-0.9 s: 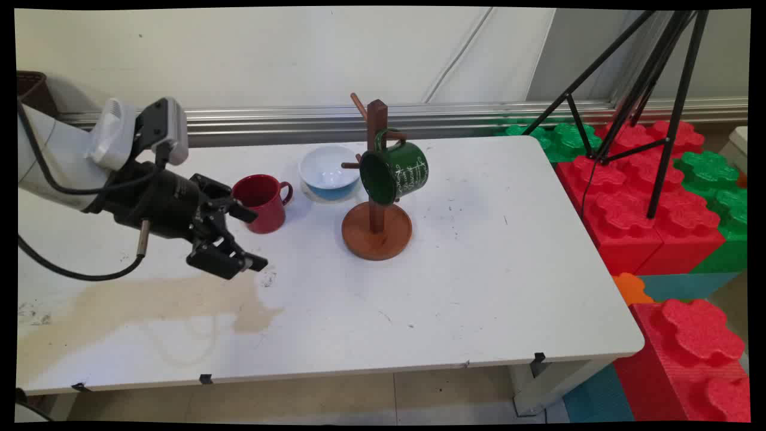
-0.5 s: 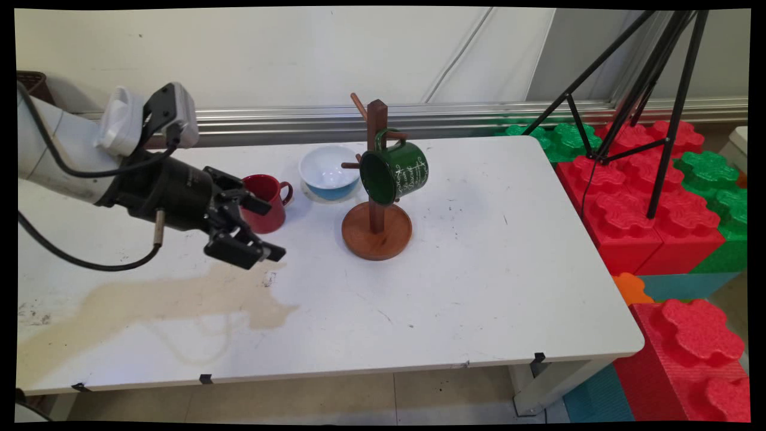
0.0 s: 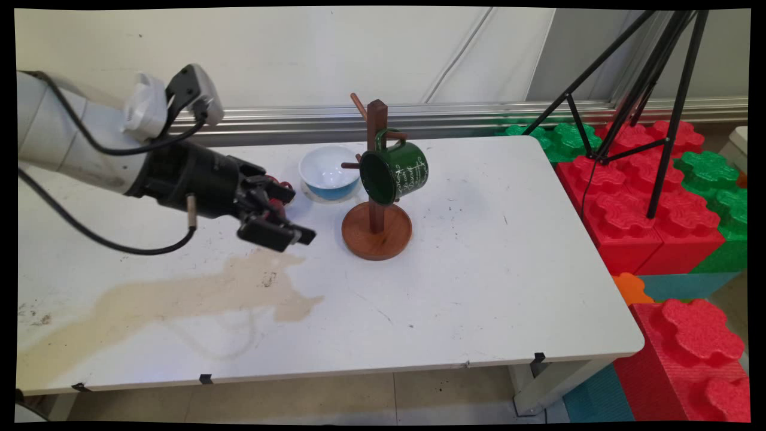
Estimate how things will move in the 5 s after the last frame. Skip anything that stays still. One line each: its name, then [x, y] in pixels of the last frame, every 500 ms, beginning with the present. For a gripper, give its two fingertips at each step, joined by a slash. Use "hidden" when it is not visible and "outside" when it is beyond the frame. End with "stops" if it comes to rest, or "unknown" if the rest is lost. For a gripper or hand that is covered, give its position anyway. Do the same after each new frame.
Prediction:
black two-finger gripper: [312, 238]/[293, 195] [348, 218]/[322, 182] [379, 207]/[348, 175] [404, 203]/[369, 171] [419, 202]/[381, 171] [430, 200]/[387, 171] [434, 195]/[389, 169] [414, 185]/[399, 177] stops

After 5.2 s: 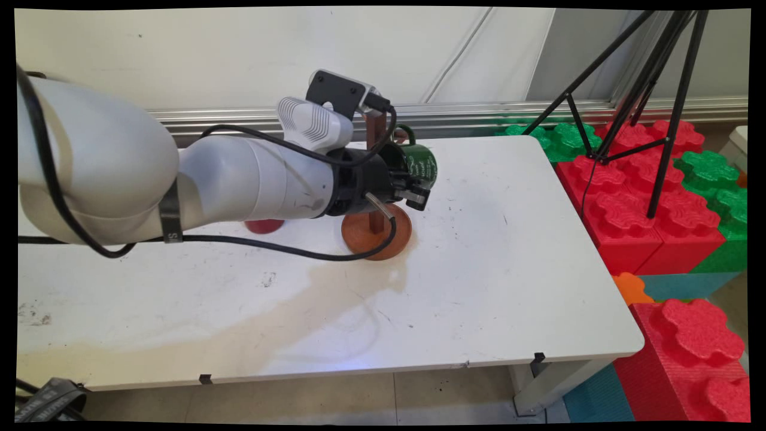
green patterned mug: [406, 170] [415, 171] [424, 178] [420, 196] [377, 211] [328, 222] [286, 224] [254, 239] [238, 254] [232, 262] [229, 269]
black two-finger gripper: [414, 182]/[408, 178] [421, 184]/[415, 181] [427, 195]/[421, 190] [417, 215]/[412, 211] [370, 230]/[367, 225] [318, 240]/[315, 235] [274, 240]/[273, 236] [241, 255]/[240, 250] [225, 269]/[225, 264] [220, 276]/[220, 271] [218, 283]/[218, 278]

